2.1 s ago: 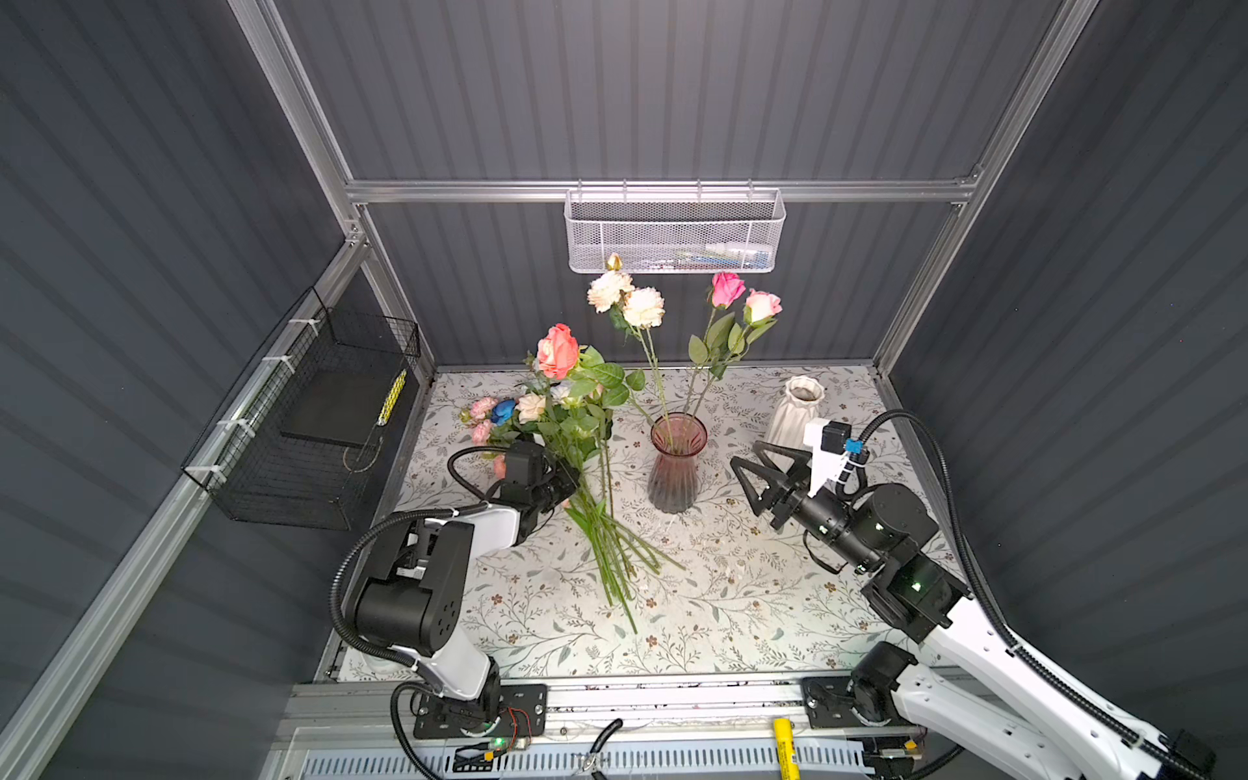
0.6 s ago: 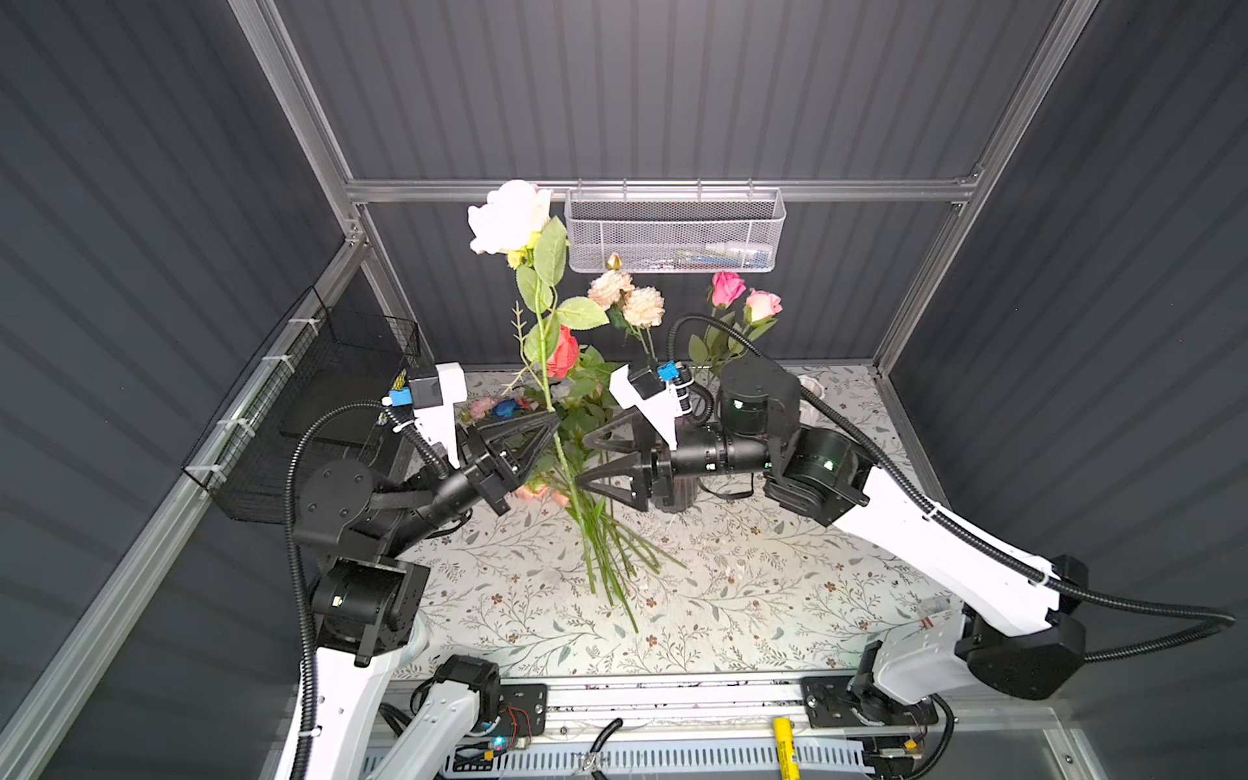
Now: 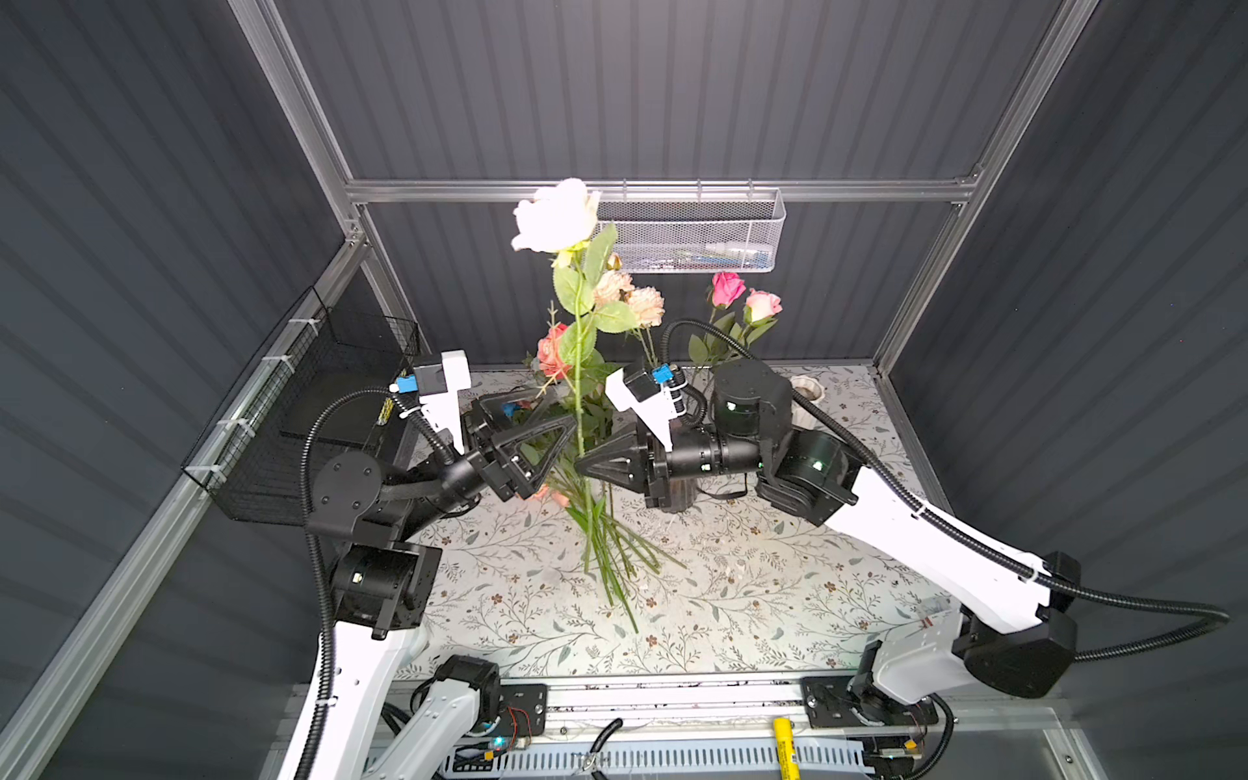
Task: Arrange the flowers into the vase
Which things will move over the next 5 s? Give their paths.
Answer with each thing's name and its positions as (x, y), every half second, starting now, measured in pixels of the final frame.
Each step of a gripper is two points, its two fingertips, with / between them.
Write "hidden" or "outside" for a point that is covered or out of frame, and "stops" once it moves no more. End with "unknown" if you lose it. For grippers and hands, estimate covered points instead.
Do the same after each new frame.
pale blush rose: (575, 320) (784, 230) (706, 273) (663, 347) stops
blue rose: (544, 454) (544, 454) (544, 454) (544, 454) (544, 454) (544, 454) (547, 452) (553, 447) (532, 430) (518, 436) (530, 464)
pale blue flower spray: (573, 445) (573, 445) (573, 445) (573, 445) (573, 445) (573, 445) (573, 444) (573, 441) (553, 414) (543, 416) (549, 446)
white rose: (587, 468) (587, 468) (587, 468) (587, 468) (587, 468) (587, 468) (585, 470) (580, 474) (565, 483) (558, 493) (559, 508)
robot's left gripper: (555, 391)/(575, 418) (507, 419)/(545, 438) (507, 447)/(548, 451) (513, 461)/(553, 455) (542, 483)/(568, 471) (568, 485)/(578, 479) (558, 482)/(569, 476) (563, 473)/(565, 472) (532, 446)/(533, 445) (513, 477)/(544, 458) (513, 515)/(538, 499)
robot's right gripper: (580, 462)/(580, 461) (706, 360)/(707, 359) (679, 365)/(680, 364) (665, 415)/(687, 398) (709, 434)/(729, 412) (727, 446)/(745, 422) stops

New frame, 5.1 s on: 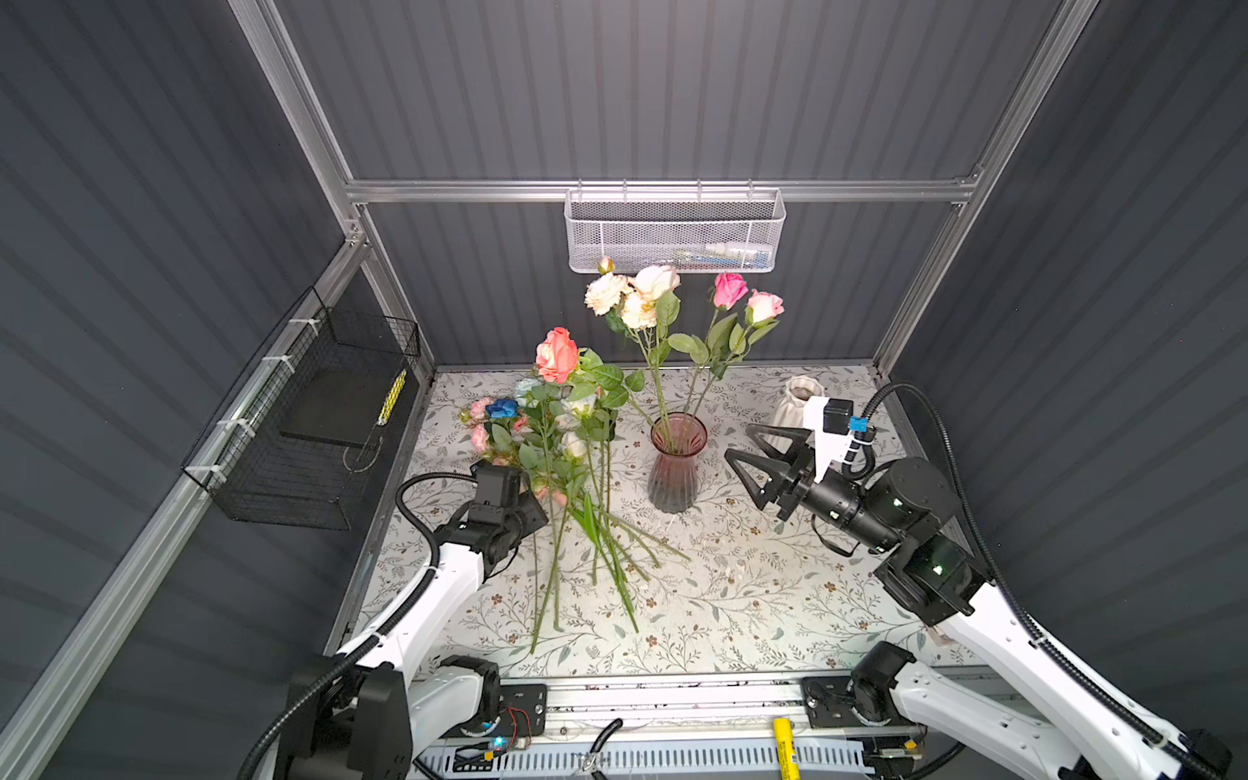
blue rose: (532, 470) (524, 463) (482, 402) (462, 270) (532, 277) (633, 279) (767, 260) (729, 262) (695, 337) stops
robot's left gripper: (513, 521)/(538, 506) (528, 529)/(533, 526) (509, 453)/(510, 453) (529, 414)/(530, 415) (575, 443)/(575, 444) (565, 426)/(584, 456) (511, 447)/(552, 454) (506, 481)/(549, 475) (520, 494)/(560, 481) (543, 533)/(569, 521) (548, 542)/(558, 538)
robot's right gripper: (728, 452)/(747, 428) (734, 453)/(753, 428) (728, 451)/(745, 426) (655, 444)/(656, 404) (569, 426)/(565, 400) (589, 413)/(589, 412) (735, 349)/(735, 348) (688, 342)/(689, 342) (688, 397)/(711, 383) (729, 415)/(750, 397) (739, 418)/(758, 400)

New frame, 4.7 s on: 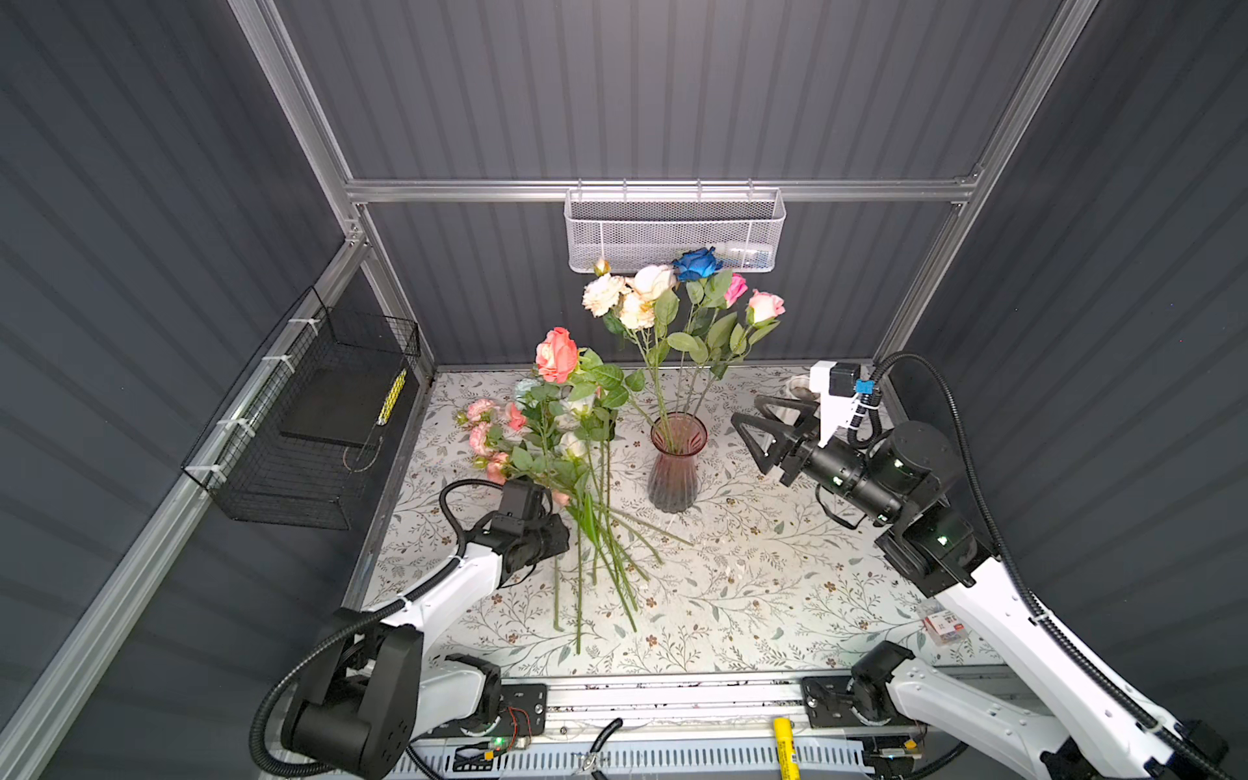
blue rose: (692, 337) (691, 337) (690, 337) (690, 337) (690, 337) (690, 337) (690, 337) (690, 337) (690, 337) (681, 335) (663, 335)
pale blue flower spray: (544, 456) (527, 435) (484, 365) (472, 210) (611, 207) (651, 216) (782, 218) (874, 208) (780, 262) (708, 312) (708, 308)
robot's left gripper: (549, 539)/(566, 532) (552, 539)/(553, 539) (529, 469)/(531, 469) (546, 418)/(548, 418) (606, 456)/(607, 458) (611, 463)/(612, 465) (574, 432)/(603, 464) (517, 462)/(563, 464) (515, 472)/(560, 469) (523, 480)/(567, 474) (546, 492)/(578, 485)
robot's right gripper: (734, 417)/(754, 400) (741, 418)/(760, 399) (742, 420)/(760, 400) (696, 413)/(699, 384) (625, 409)/(620, 373) (592, 374)/(591, 373) (684, 383)/(684, 382) (742, 346)/(742, 345) (693, 329)/(694, 328) (677, 393)/(699, 381) (711, 424)/(734, 409)

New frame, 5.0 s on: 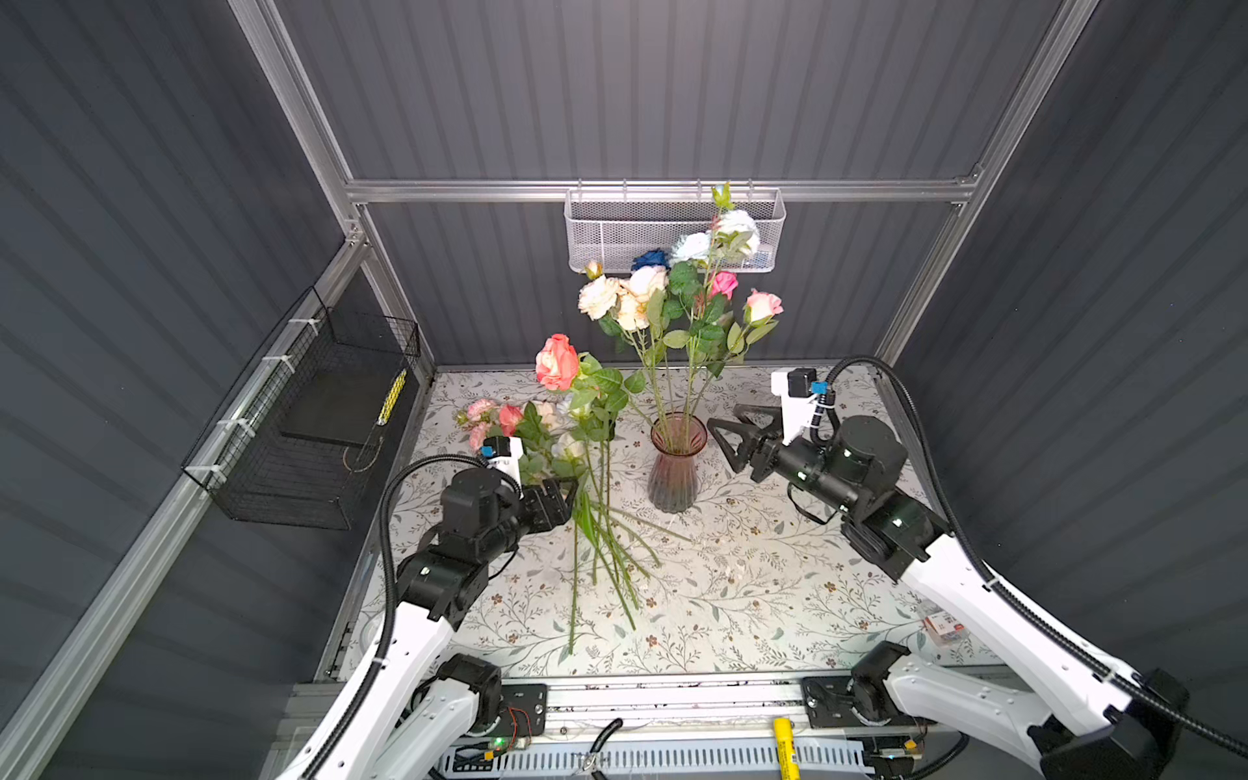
white rose: (571, 511) (571, 511) (571, 511) (552, 479) (532, 410) (528, 336) (610, 339) (686, 312) (742, 269) (705, 343) (696, 374)
robot's left gripper: (543, 490)/(577, 483) (563, 551)/(587, 546) (571, 553)/(585, 550) (571, 537)/(573, 536) (514, 457)/(517, 456) (566, 449)/(568, 451) (614, 458)/(615, 461) (575, 435)/(609, 470) (515, 458)/(564, 468) (514, 472)/(563, 478) (521, 481)/(569, 483)
robot's right gripper: (709, 421)/(733, 407) (722, 435)/(744, 421) (729, 435)/(751, 420) (733, 434)/(755, 419) (735, 432)/(755, 415) (660, 414)/(659, 378) (590, 429)/(586, 413) (657, 391)/(657, 390) (703, 318)/(704, 317) (674, 385)/(685, 378) (703, 403)/(730, 386)

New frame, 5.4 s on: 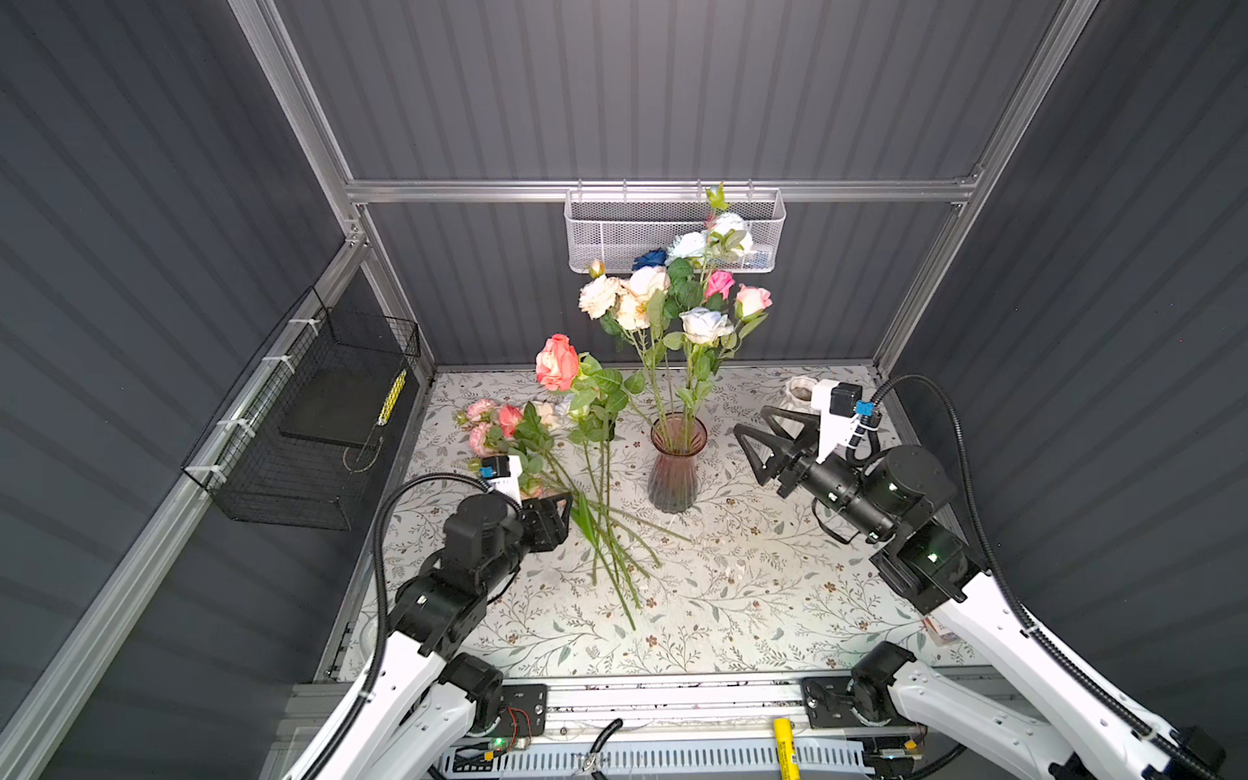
long-stemmed white rose: (591, 474) (591, 474) (591, 474) (591, 474) (582, 453) (563, 430) (487, 423) (511, 369) (554, 360) (625, 346) (719, 303)
robot's left gripper: (541, 501)/(572, 497) (572, 491)/(589, 485) (577, 470)/(594, 464) (588, 464)/(595, 462) (594, 465)/(595, 464) (560, 421)/(561, 420) (495, 427)/(497, 426) (537, 394)/(539, 395) (561, 398)/(562, 399) (553, 384)/(570, 409) (506, 417)/(544, 432)
robot's right gripper: (737, 427)/(761, 409) (747, 436)/(770, 418) (755, 443)/(778, 424) (755, 445)/(778, 426) (754, 445)/(777, 426) (756, 445)/(778, 426) (752, 443)/(770, 420) (612, 484)/(609, 446) (555, 493)/(548, 464) (566, 470)/(566, 469) (708, 391)/(709, 390)

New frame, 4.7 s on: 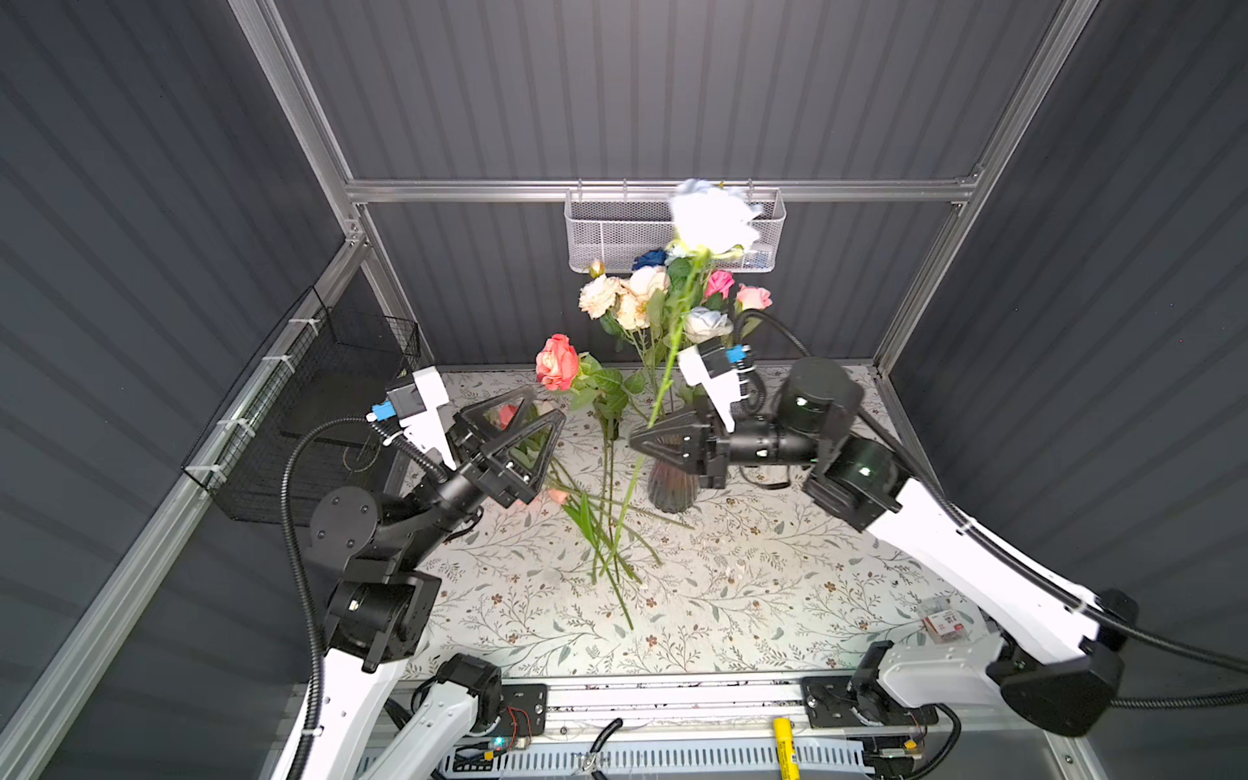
pale blush rose: (655, 347) (655, 347) (655, 347) (655, 347) (655, 347) (655, 347) (654, 350) (650, 357) (640, 368) stops
blue rose: (663, 335) (663, 335) (663, 335) (663, 335) (661, 336) (659, 337) (654, 341) (642, 349) (621, 367) stops
pale blue flower spray: (702, 310) (702, 310) (702, 310) (702, 310) (702, 310) (702, 310) (696, 311) (680, 313) (649, 325) stops
long-stemmed white rose: (677, 337) (747, 281) (695, 322) (643, 363) (642, 362) (640, 361) (640, 365) (640, 374) (638, 386) stops
coral rose: (593, 392) (593, 392) (593, 392) (593, 392) (593, 392) (593, 392) (595, 396) (601, 406) (620, 428) (694, 461) (702, 472)
cream flower spray: (628, 341) (628, 341) (628, 341) (628, 341) (628, 341) (628, 341) (624, 346) (616, 358) (605, 378) stops
hot pink rose: (706, 345) (706, 345) (706, 345) (706, 345) (706, 345) (706, 345) (702, 346) (691, 347) (670, 350) stops
light pink rose: (727, 347) (727, 347) (727, 347) (727, 347) (727, 347) (727, 347) (724, 347) (715, 345) (697, 345) stops
robot's left gripper: (533, 389)/(561, 413) (507, 432)/(548, 441) (511, 449)/(553, 455) (540, 458)/(577, 459) (592, 485)/(621, 479) (622, 446)/(643, 439) (637, 433)/(651, 427) (649, 439)/(663, 433) (651, 430)/(663, 425) (661, 436)/(673, 433) (650, 438)/(662, 435)
robot's right gripper: (633, 440)/(633, 439) (705, 368)/(706, 367) (683, 362)/(684, 361) (690, 422)/(715, 406) (711, 430)/(735, 429) (699, 430)/(717, 434) (694, 431)/(708, 434) stops

